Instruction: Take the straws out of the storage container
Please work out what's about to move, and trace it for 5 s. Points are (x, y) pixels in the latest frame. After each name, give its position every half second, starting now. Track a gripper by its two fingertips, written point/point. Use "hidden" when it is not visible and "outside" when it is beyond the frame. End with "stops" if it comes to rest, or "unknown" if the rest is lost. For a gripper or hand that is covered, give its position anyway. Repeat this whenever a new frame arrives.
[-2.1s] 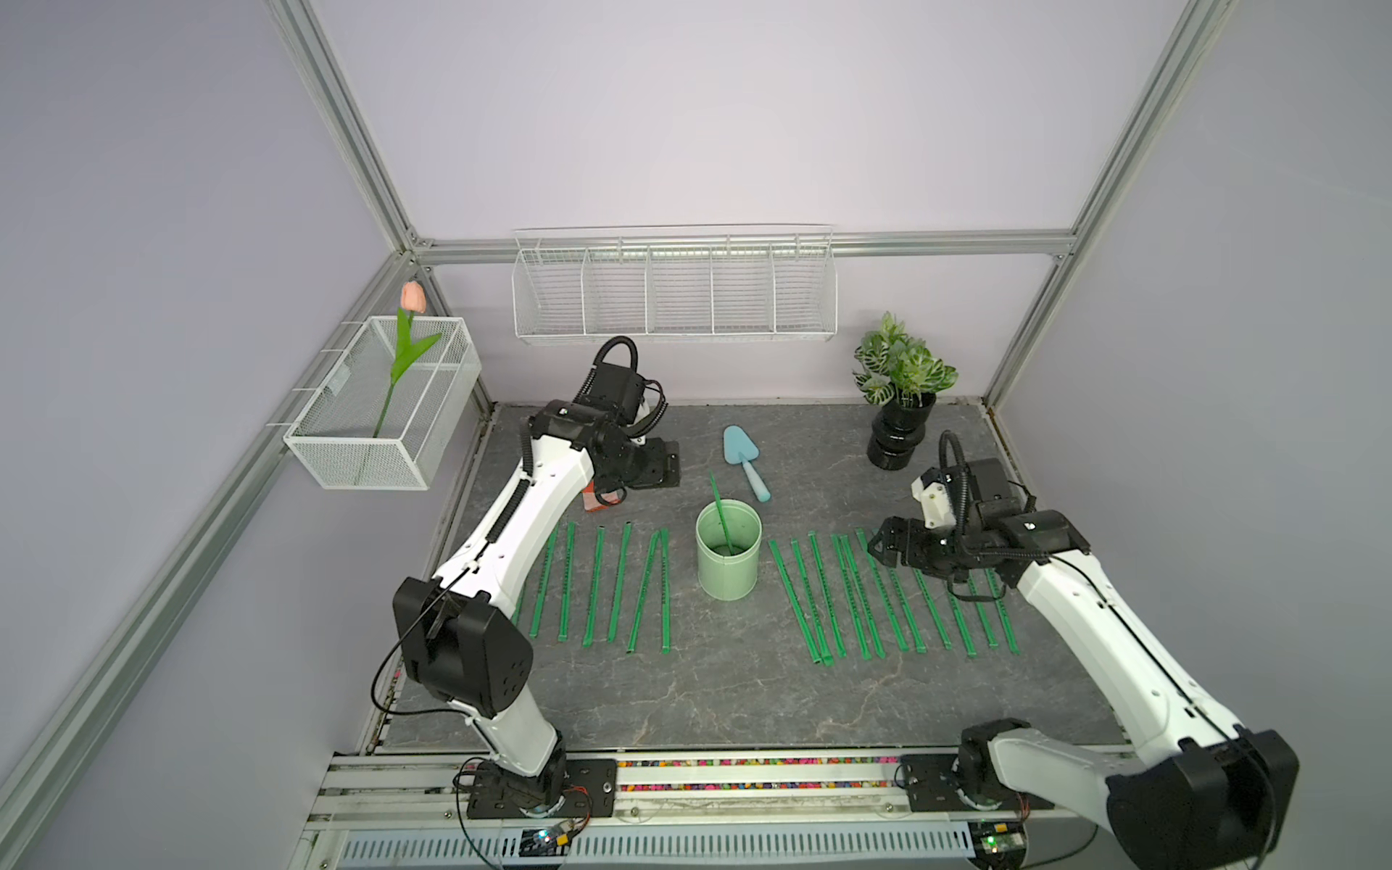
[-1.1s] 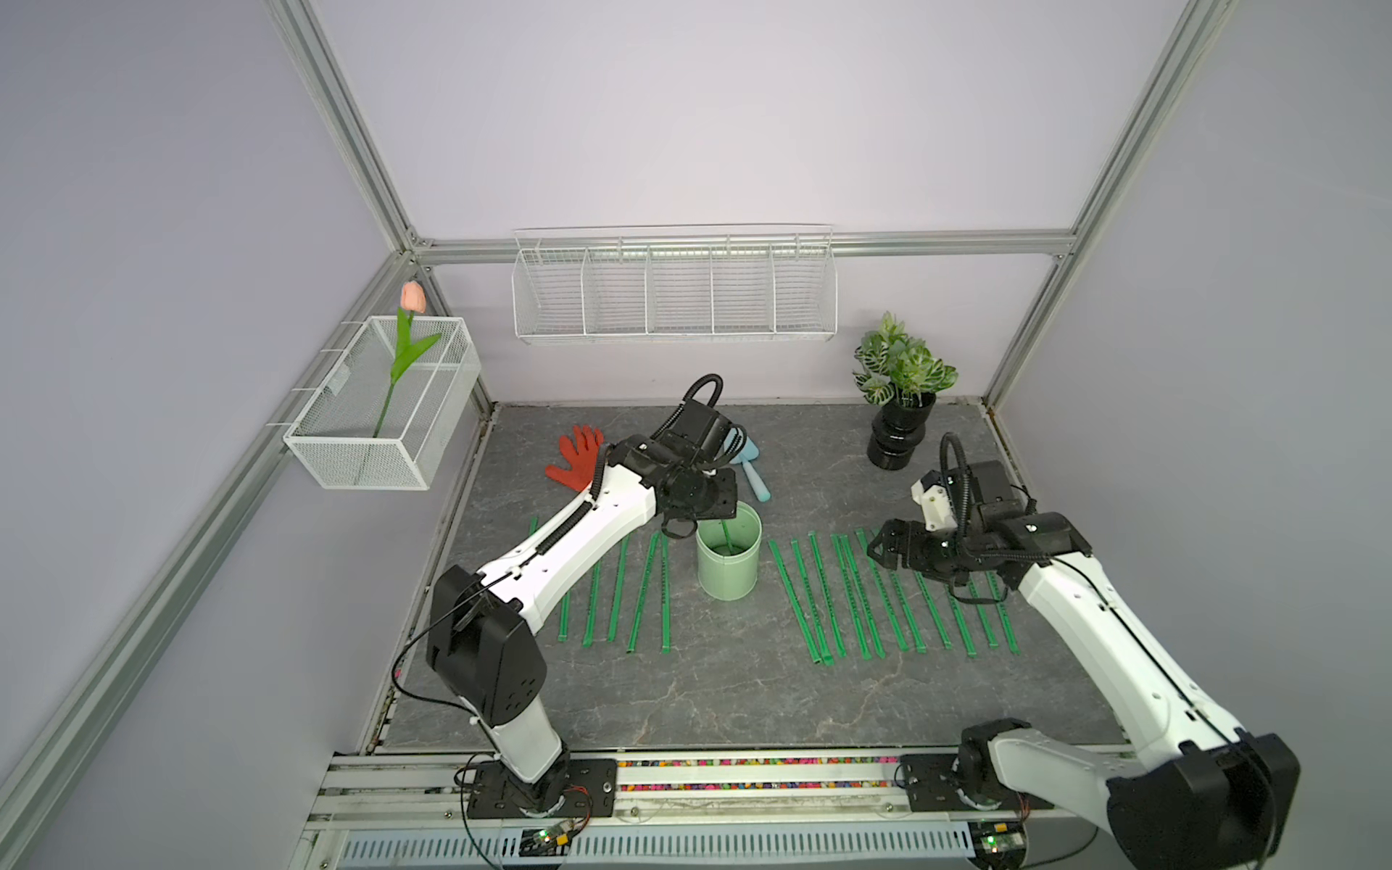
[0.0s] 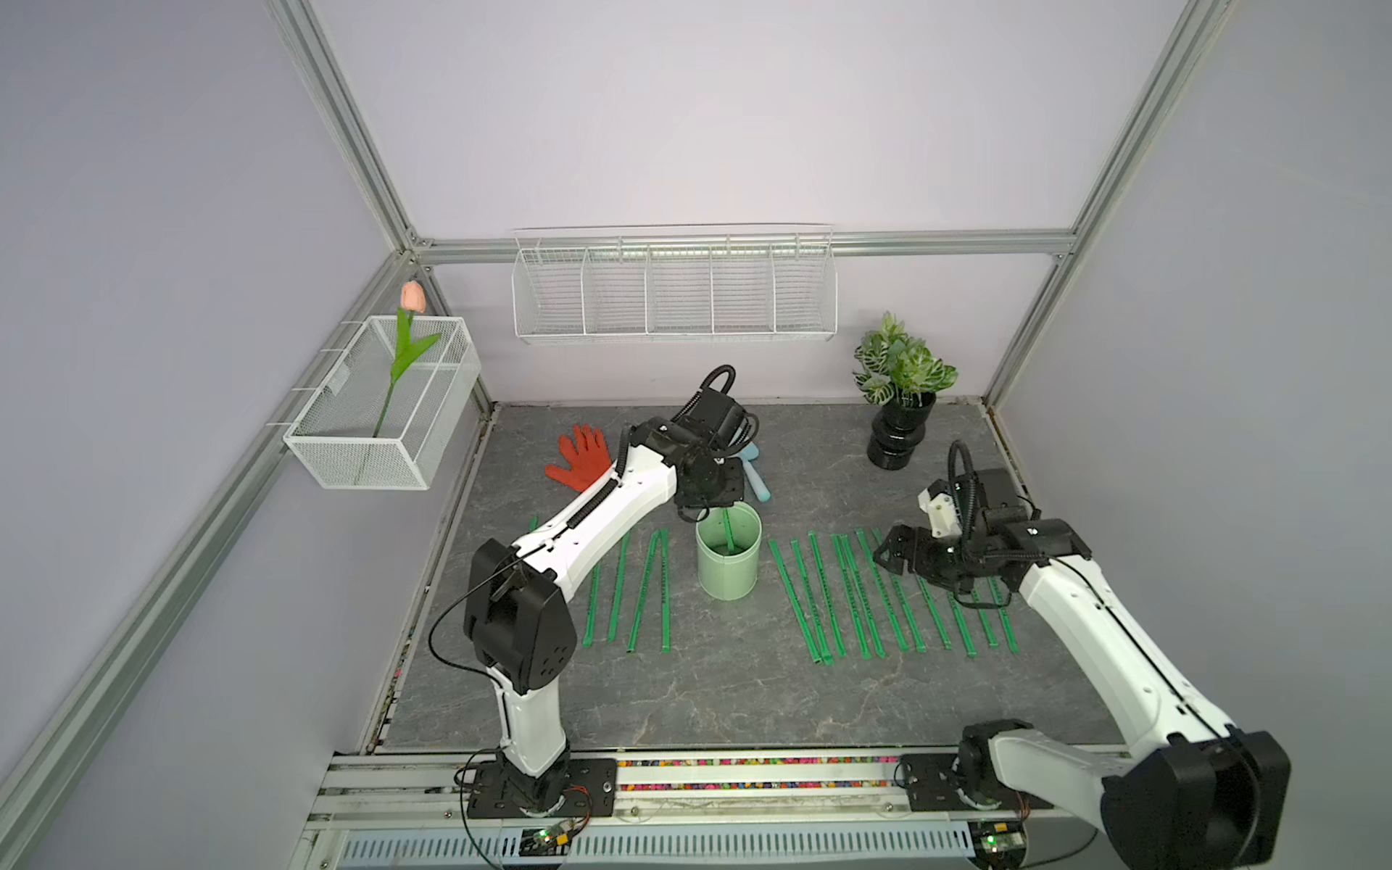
green straw: (729, 526) (732, 526) (733, 511) (679, 478) (614, 492) (583, 507) hidden hidden hidden hidden hidden
robot's left gripper: (719, 496)/(730, 495) (727, 494)/(731, 494) (725, 466)/(728, 466) (665, 426)/(667, 426) (611, 435)/(612, 435) (574, 463)/(575, 463) (528, 503)/(530, 504) (497, 522)/(498, 522) stops

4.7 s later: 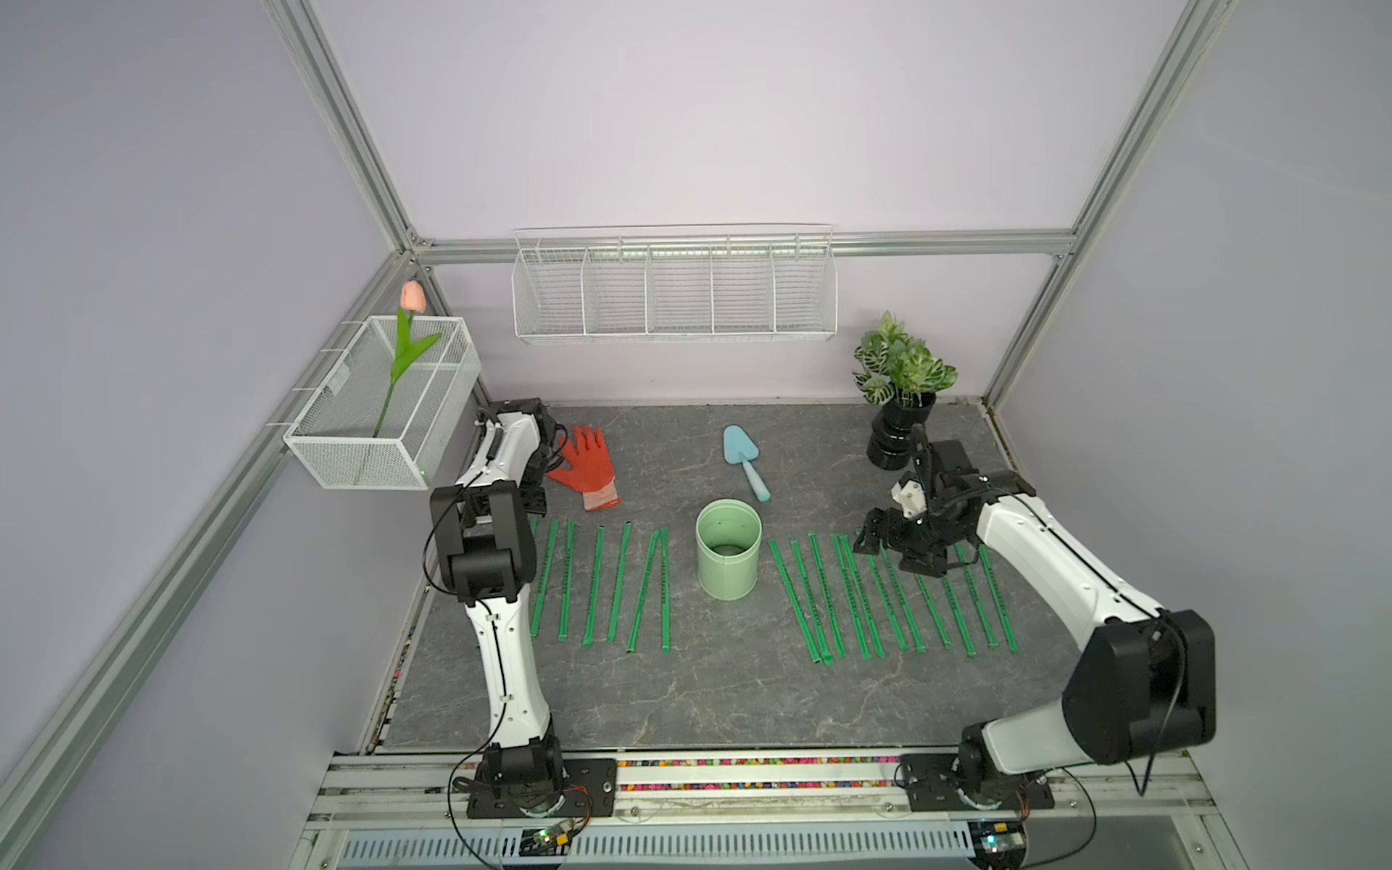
robot's left gripper: (500, 537)/(501, 537) (503, 526)/(504, 526) (503, 528)/(506, 528) (501, 529)/(506, 529) (501, 532)/(509, 533) (493, 525)/(521, 527) (500, 499)/(558, 501) (516, 488)/(575, 477) (521, 500)/(579, 486) (505, 512)/(561, 496) (515, 518)/(568, 503)
robot's right gripper: (855, 549)/(899, 566) (855, 549)/(899, 566) (855, 550)/(900, 567) (853, 551)/(897, 568) (849, 552)/(894, 569) (848, 552)/(893, 568) (877, 521)/(926, 534) (921, 540)/(976, 548) (934, 546)/(989, 554) (930, 537)/(982, 543) (921, 526)/(971, 531)

